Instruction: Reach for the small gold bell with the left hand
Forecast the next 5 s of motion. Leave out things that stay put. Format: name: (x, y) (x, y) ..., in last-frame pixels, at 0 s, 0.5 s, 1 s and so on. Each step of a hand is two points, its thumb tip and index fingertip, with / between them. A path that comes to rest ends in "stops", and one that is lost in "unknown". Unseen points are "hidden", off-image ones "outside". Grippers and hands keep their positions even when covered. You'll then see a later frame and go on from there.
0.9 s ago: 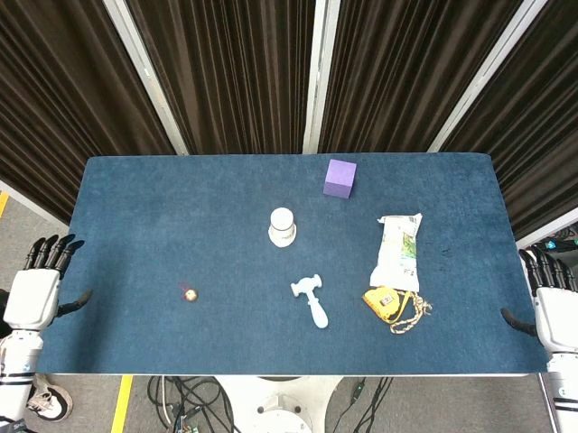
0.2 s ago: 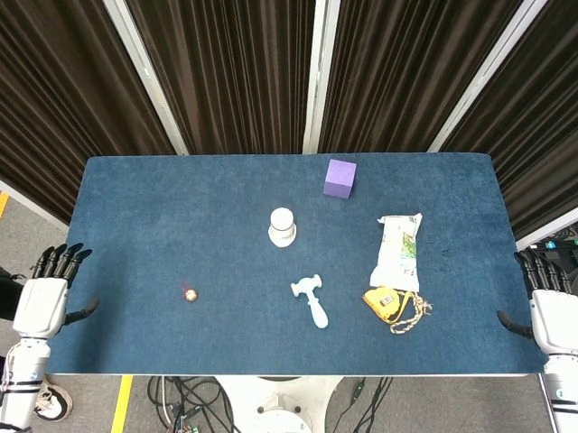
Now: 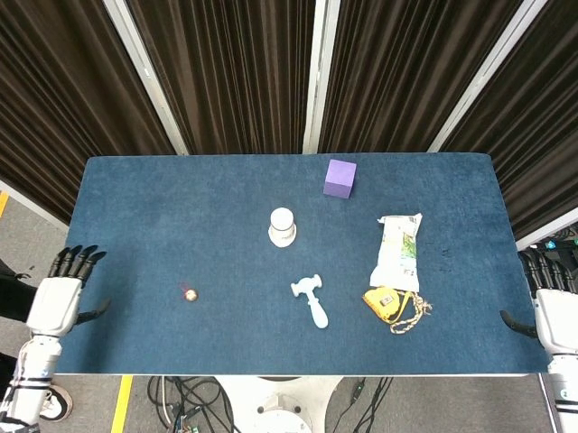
small gold bell: (191, 295) (191, 295) (191, 295) (191, 295) (191, 295) (191, 295) (191, 295) (191, 295) (192, 295) (182, 283) (182, 279)
left robot hand: (109, 300)/(107, 253) (158, 308)/(166, 262) (181, 308)/(191, 269) (186, 302)/(190, 281) (189, 299)/(189, 288) (189, 297)/(189, 289) (190, 297)/(189, 290) (191, 296)/(190, 290) (191, 296)/(190, 290) (180, 285)/(178, 281) (179, 281)/(176, 277)

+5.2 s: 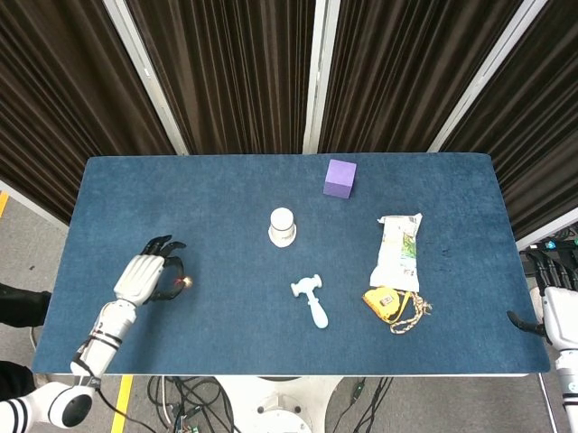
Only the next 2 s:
left robot hand: (183, 283)/(180, 279) (185, 282)/(182, 277) (185, 279)/(183, 275) (185, 279)/(183, 274) (188, 284)/(194, 242)

